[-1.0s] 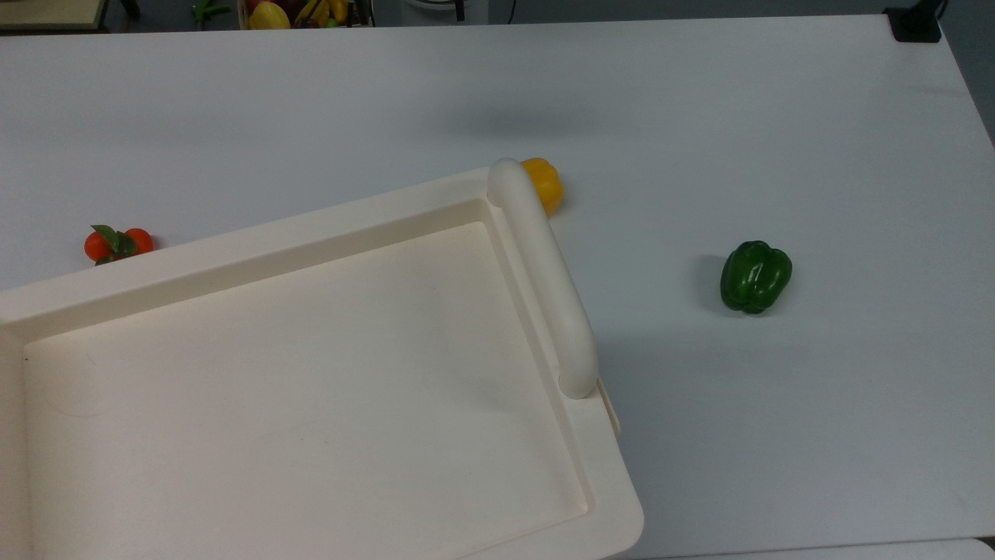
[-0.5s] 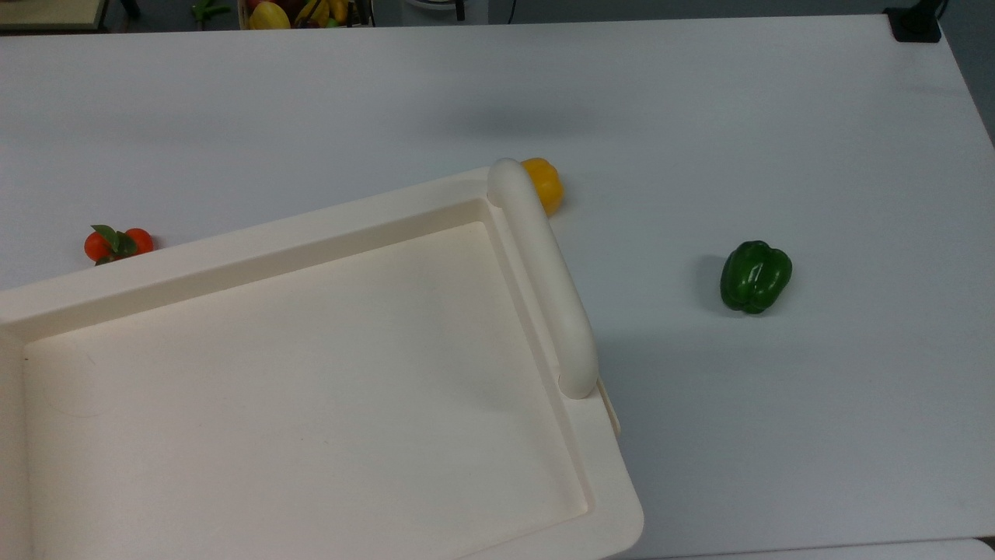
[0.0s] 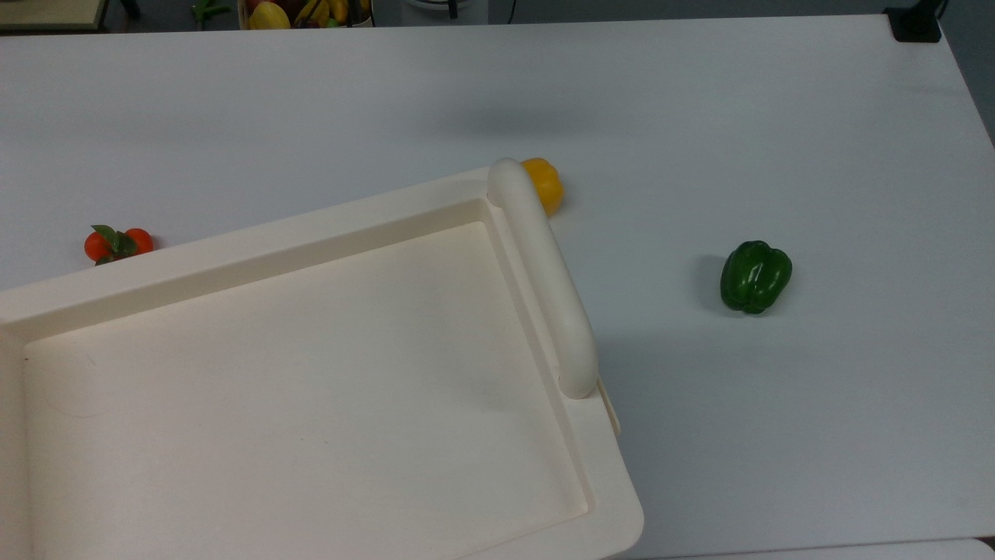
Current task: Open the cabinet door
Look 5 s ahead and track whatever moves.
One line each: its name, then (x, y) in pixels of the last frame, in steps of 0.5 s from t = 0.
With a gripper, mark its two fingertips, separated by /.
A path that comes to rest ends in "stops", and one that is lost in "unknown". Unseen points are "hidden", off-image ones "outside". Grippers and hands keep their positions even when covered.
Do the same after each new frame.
cream cabinet door: hidden hidden hidden hidden hidden hidden hidden hidden hidden (289, 226) (242, 196)
gripper: (368, 18)/(456, 14) (362, 47)/(453, 42) (379, 112)/(446, 106) (373, 185)/(433, 180) (379, 229)/(434, 223) (400, 253)/(456, 245) (422, 258)/(449, 254) (427, 258)/(442, 256) (420, 239)/(435, 237) (380, 174)/(395, 172) (246, 119)/(317, 117)

